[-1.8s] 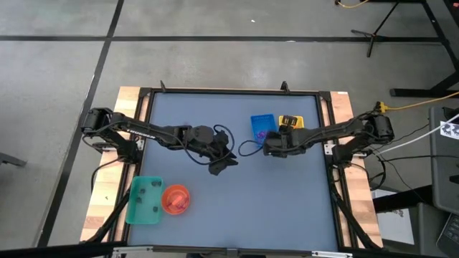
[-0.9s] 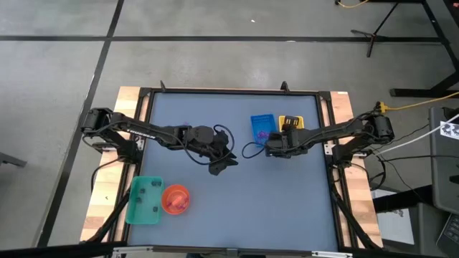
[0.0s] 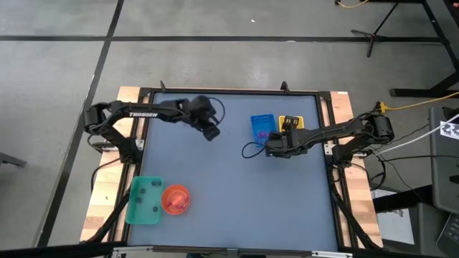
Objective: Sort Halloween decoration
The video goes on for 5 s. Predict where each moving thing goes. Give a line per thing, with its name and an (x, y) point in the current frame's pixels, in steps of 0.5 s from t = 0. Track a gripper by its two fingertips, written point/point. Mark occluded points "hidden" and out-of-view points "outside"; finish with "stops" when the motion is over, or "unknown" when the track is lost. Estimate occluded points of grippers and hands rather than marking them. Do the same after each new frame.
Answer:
robot's left gripper: (216, 127)/(219, 131) (188, 117)/(192, 121) (186, 114)/(190, 117) (184, 120)/(188, 124) (185, 121)/(190, 124) (184, 123)/(188, 126) (185, 123)/(190, 126) (186, 123)/(189, 126) (186, 124)/(189, 126) (187, 124)/(189, 125) (190, 121)/(193, 122)

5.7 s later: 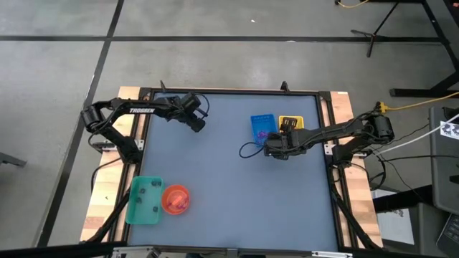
robot's left gripper: (193, 117)/(195, 119) (188, 118)/(193, 122) (189, 120)/(194, 124) (188, 122)/(194, 125) (189, 123)/(192, 125) (190, 123)/(193, 124) (190, 123)/(192, 124) (190, 123)/(192, 124) (191, 123)/(193, 124) (197, 123)/(199, 124) (205, 126)/(207, 127)

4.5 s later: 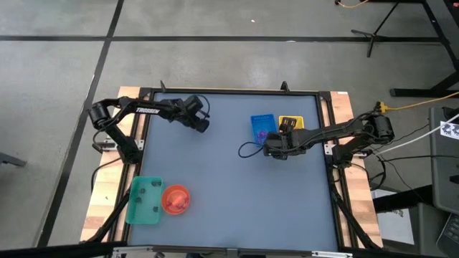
robot's left gripper: (197, 123)/(199, 124) (205, 126)/(207, 127) (228, 124)/(229, 125) (238, 122)/(240, 123) (264, 122)/(265, 123) (272, 124)/(273, 126) (269, 121)/(272, 125) (271, 123)/(274, 129) (267, 110)/(270, 116) (233, 99)/(234, 102) (185, 109)/(185, 109)
robot's right gripper: (279, 138)/(281, 128) (279, 138)/(281, 128) (282, 138)/(285, 128) (289, 135)/(292, 124) (299, 136)/(302, 125) (301, 136)/(303, 126) (294, 145)/(295, 133) (290, 148)/(291, 137) stops

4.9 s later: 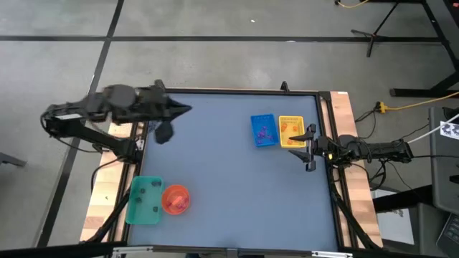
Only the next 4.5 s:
robot's left gripper: (193, 107)/(193, 107) (168, 121)/(168, 121) (171, 135)/(171, 135) (172, 133)/(172, 133) (180, 134)/(180, 134) (182, 140)/(182, 140) stops

